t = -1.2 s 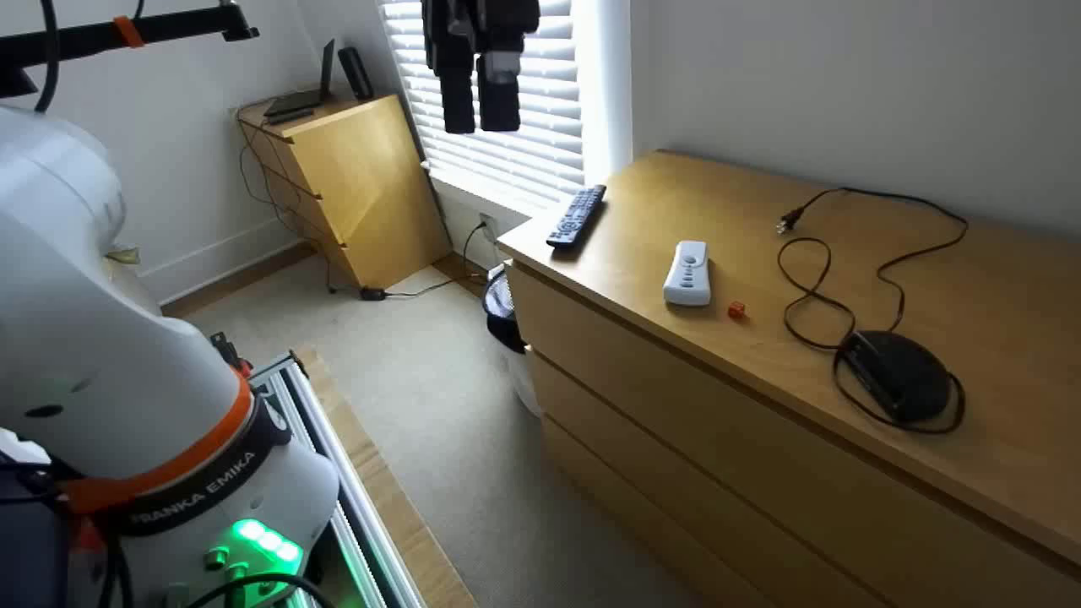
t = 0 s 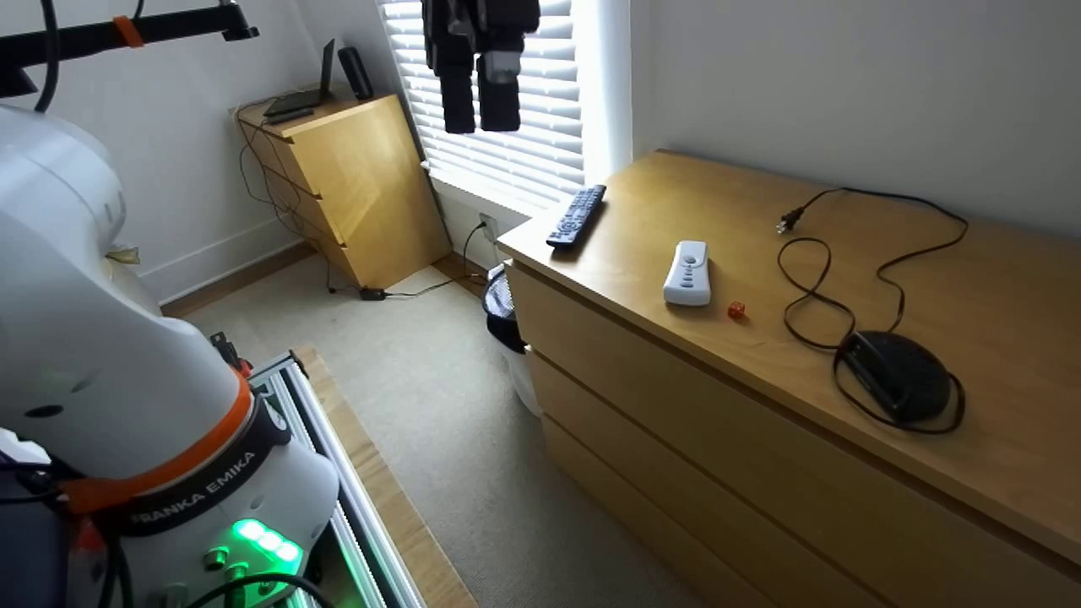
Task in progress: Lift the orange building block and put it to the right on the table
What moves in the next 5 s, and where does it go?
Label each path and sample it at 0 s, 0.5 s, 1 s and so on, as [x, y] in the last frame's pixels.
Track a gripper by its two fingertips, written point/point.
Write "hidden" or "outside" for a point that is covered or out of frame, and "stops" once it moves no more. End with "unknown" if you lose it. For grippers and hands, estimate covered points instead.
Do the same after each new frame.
gripper: [499, 131]/[462, 133] [508, 128]/[469, 130] [667, 102]/[598, 105] [748, 191]/[672, 178] [741, 267]/[676, 242] [746, 278]/[681, 252] [761, 280]/[694, 256] [764, 301]/[700, 274] [764, 316]/[724, 298] [760, 319]/[719, 300] [748, 313]/[736, 308]

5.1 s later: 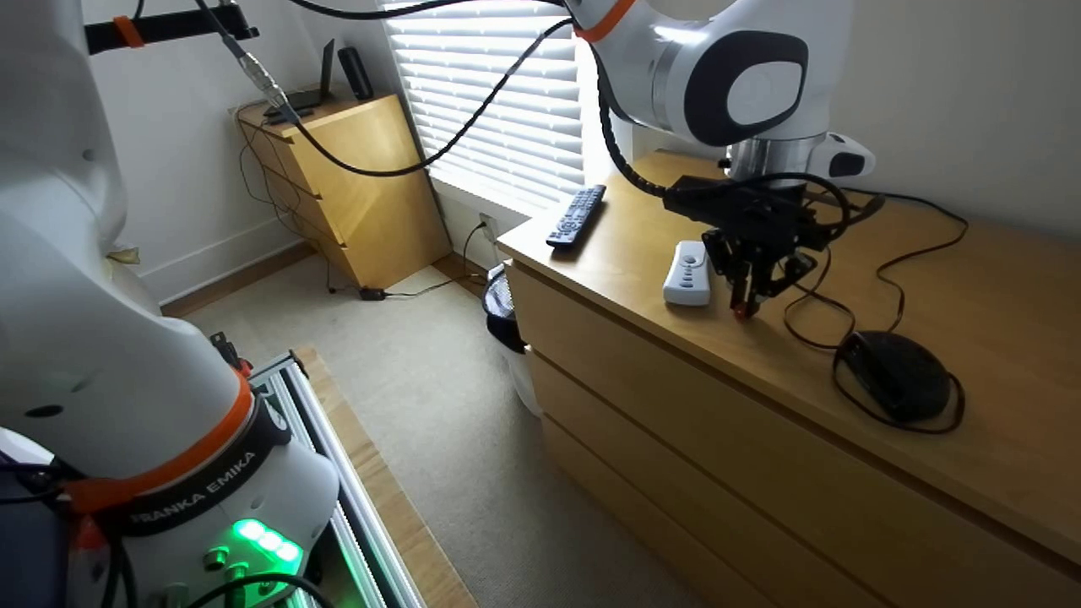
orange building block: [741, 312] [730, 247] [719, 182] [713, 117] [719, 68] [734, 55] [765, 64] [822, 257] [932, 311] stops
gripper: [749, 311]/[738, 306] [747, 227]/[736, 223] [723, 156]/[711, 153] [723, 118]/[710, 116] [725, 59]/[711, 58] [744, 50]/[729, 49] [777, 60]/[752, 59] [809, 90]/[740, 81] [811, 115]/[737, 99] [817, 169]/[743, 145] [800, 110]/[726, 89]

